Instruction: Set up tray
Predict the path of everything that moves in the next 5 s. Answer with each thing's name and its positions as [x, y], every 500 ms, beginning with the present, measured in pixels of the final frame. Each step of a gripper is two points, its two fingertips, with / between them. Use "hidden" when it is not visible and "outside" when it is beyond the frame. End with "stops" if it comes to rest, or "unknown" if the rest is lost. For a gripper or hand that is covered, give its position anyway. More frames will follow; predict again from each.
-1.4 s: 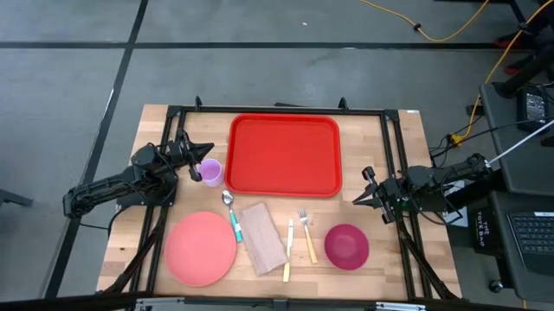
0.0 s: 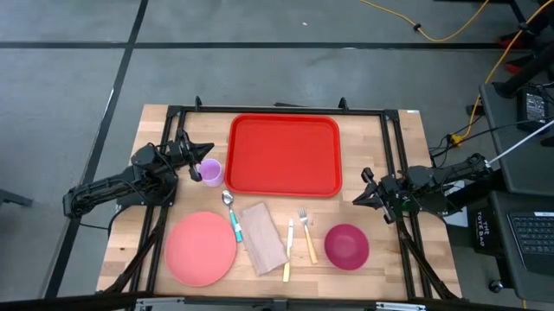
robot's left gripper: [214, 145]/[214, 145] [214, 145]/[214, 145] [214, 145]/[214, 145] [214, 145]/[214, 145] [214, 145]/[214, 145] [217, 155]/[217, 155] [219, 154]/[219, 154] [226, 155]/[226, 155] [220, 160]/[220, 160] [216, 170]/[216, 170] [208, 177]/[208, 177]
robot's right gripper: [354, 204]/[353, 203] [354, 204]/[353, 203] [354, 204]/[353, 203] [350, 190]/[350, 188] [350, 185]/[350, 183] [350, 178]/[350, 176] [346, 177]/[346, 176] [331, 167]/[331, 166] [319, 163]/[319, 163] [319, 154]/[319, 153] [320, 149]/[320, 149]

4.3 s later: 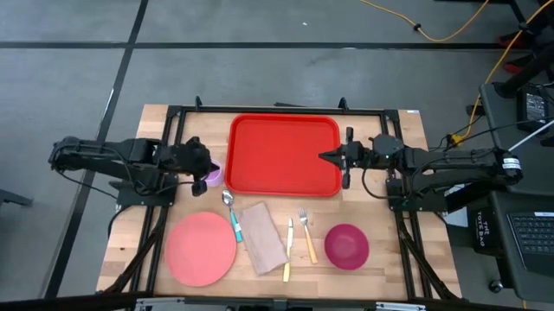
robot's left gripper: [219, 169]/[219, 169] [213, 174]/[213, 174] [206, 181]/[206, 181] [206, 178]/[207, 181] [205, 175]/[209, 182] [207, 175]/[210, 182] [211, 171]/[214, 179] [213, 173]/[216, 181] [209, 178]/[212, 186] stops

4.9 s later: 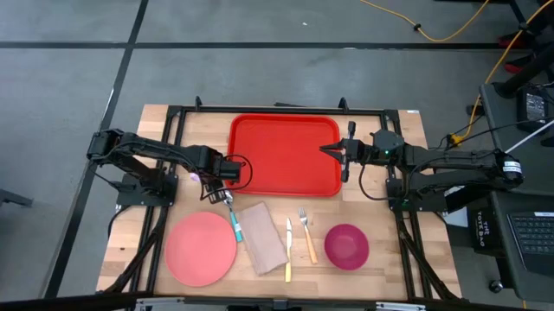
purple mug: [209, 173] [209, 173] [207, 172] hidden hidden hidden [246, 149] [252, 132] [252, 126] [251, 120] [251, 119]
robot's left gripper: [213, 178]/[215, 184] [213, 181]/[214, 181] [212, 183]/[212, 183] [209, 178]/[209, 178] [216, 171]/[216, 171] [227, 172]/[227, 172] [246, 154]/[246, 154] [249, 137]/[249, 137] [247, 131]/[247, 131] [248, 125]/[248, 125] [248, 124]/[248, 124]

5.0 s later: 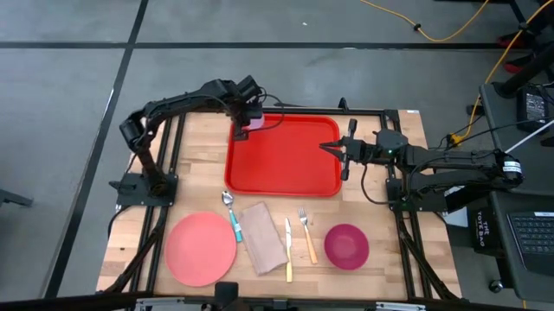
robot's left gripper: [248, 124]/[248, 124] [250, 126]/[250, 126] [252, 133]/[252, 133] [251, 135]/[251, 135] [250, 136]/[250, 136] [251, 138]/[250, 139] [253, 135]/[252, 138] [251, 131]/[251, 136] [245, 132]/[244, 136] [247, 136]/[247, 136] [247, 147]/[247, 147]

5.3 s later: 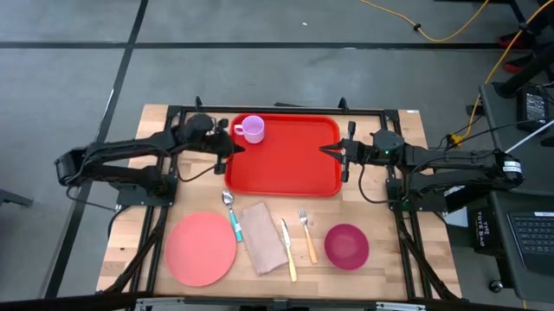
robot's left gripper: [245, 151]/[245, 151] [246, 149]/[246, 149] [247, 149]/[247, 149] [249, 172]/[249, 172] [235, 193]/[235, 193] [222, 200]/[222, 200] [222, 200]/[222, 200] [222, 194]/[222, 199] [220, 199]/[219, 208] [210, 205]/[210, 212] [208, 208]/[208, 215]

